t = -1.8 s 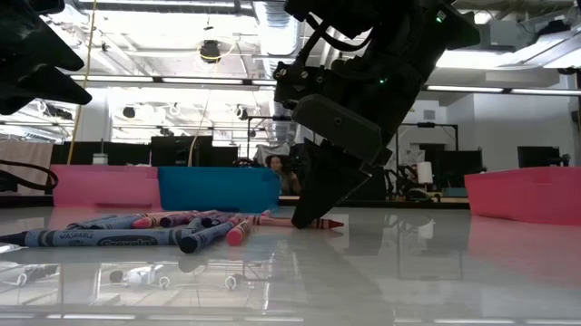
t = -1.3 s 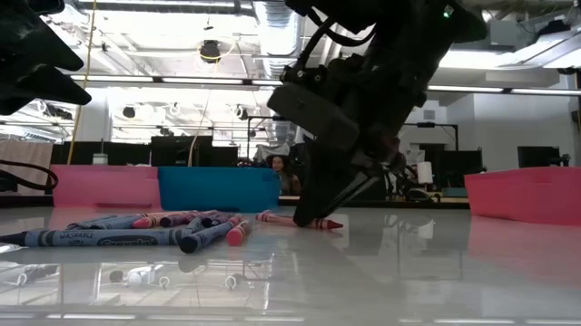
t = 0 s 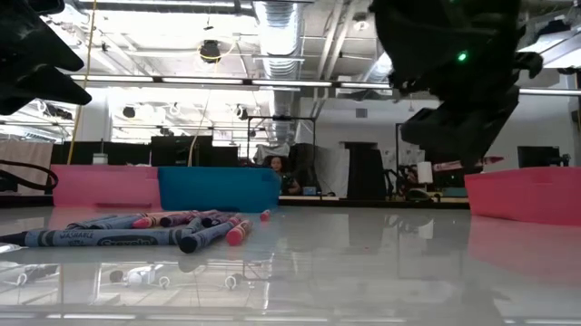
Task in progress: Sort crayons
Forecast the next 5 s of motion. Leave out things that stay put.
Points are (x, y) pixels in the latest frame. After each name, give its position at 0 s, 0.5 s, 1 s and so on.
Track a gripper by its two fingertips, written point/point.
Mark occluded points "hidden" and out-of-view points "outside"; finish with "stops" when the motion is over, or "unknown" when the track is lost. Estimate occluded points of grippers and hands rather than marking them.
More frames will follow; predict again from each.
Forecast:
red crayon: (468, 163) (488, 148) (513, 141) (539, 152) hidden hidden hidden hidden hidden hidden hidden
robot's right gripper: (474, 159)/(474, 159) (467, 157)/(467, 157) (520, 135)/(520, 134) (546, 156)/(546, 156) (531, 172)/(532, 172) (523, 178)/(523, 178) (516, 185)/(516, 185) (513, 187)/(513, 187) (547, 205)/(547, 205) (537, 209)/(541, 204) (520, 203)/(524, 198)

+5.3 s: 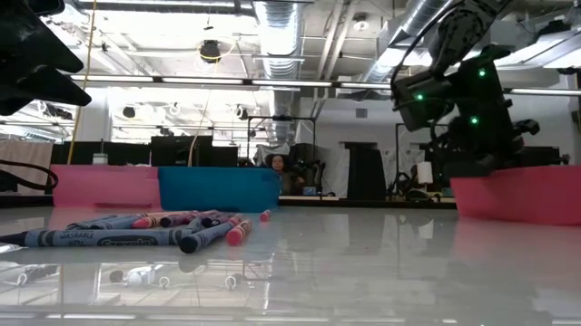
robot's right gripper: (513, 201)/(517, 196) (512, 205)/(521, 194) (479, 171)/(491, 166) (403, 138)/(415, 143) (467, 193)/(480, 186) (459, 190)/(473, 183) (462, 189)/(477, 181) (419, 160)/(434, 154) (289, 56)/(306, 73) (254, 159)/(277, 167) (244, 206)/(266, 205)

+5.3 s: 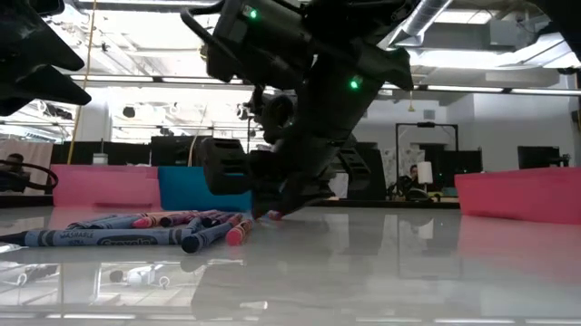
pink crayon: (269, 215) (264, 214) (276, 200) (312, 179) (394, 164) (475, 149) hidden hidden hidden hidden hidden
robot's right gripper: (256, 220)/(277, 218) (271, 222)/(272, 222) (265, 215)/(265, 215) (319, 162)/(320, 162) (394, 129)/(395, 129) (508, 136)/(508, 136) outside outside outside outside outside

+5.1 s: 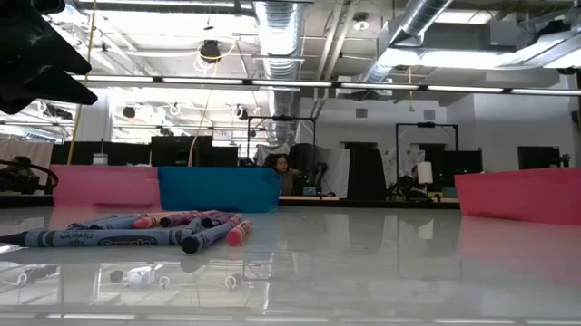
pink crayon: (240, 232) (240, 232) (240, 232) (240, 232) (240, 232) (240, 232) (243, 232) (258, 230) (271, 229) (282, 229) (360, 215)
robot's right gripper: outside outside outside outside outside/(451, 8) (265, 79)/(278, 87) (249, 204)/(264, 206) (258, 235)/(273, 236) (277, 243)/(282, 243) (280, 236)/(280, 236) (336, 212)/(336, 212)

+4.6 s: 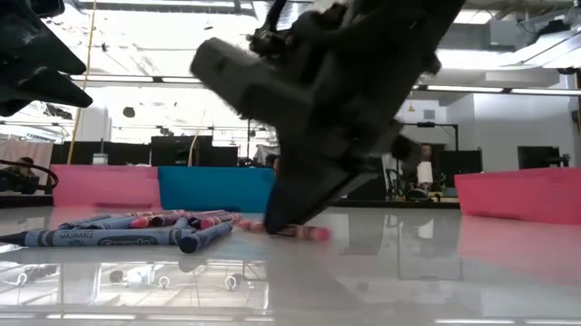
pink crayon: (284, 229) (379, 211) (565, 192) hidden hidden hidden hidden hidden hidden hidden hidden
robot's right gripper: (285, 228)/(285, 228) (370, 212)/(370, 212) outside outside outside outside outside outside outside outside outside

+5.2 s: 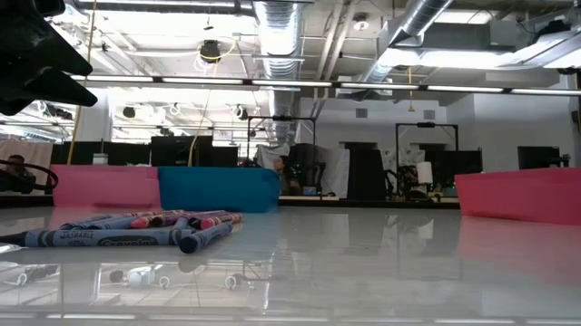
robot's left gripper: (97, 98)/(89, 73) (96, 99)/(89, 73) (96, 99)/(89, 73) (95, 99)/(89, 73) (95, 101)/(88, 76) (94, 102)/(87, 76) (92, 104)/(84, 79) stops
robot's right gripper: outside outside (356, 42)/(360, 54) outside (196, 37)/(202, 45) (202, 111)/(210, 115) (194, 159)/(200, 159) (186, 158)/(190, 153) (194, 169)/(200, 162) (198, 172)/(203, 166) (201, 178)/(205, 171)

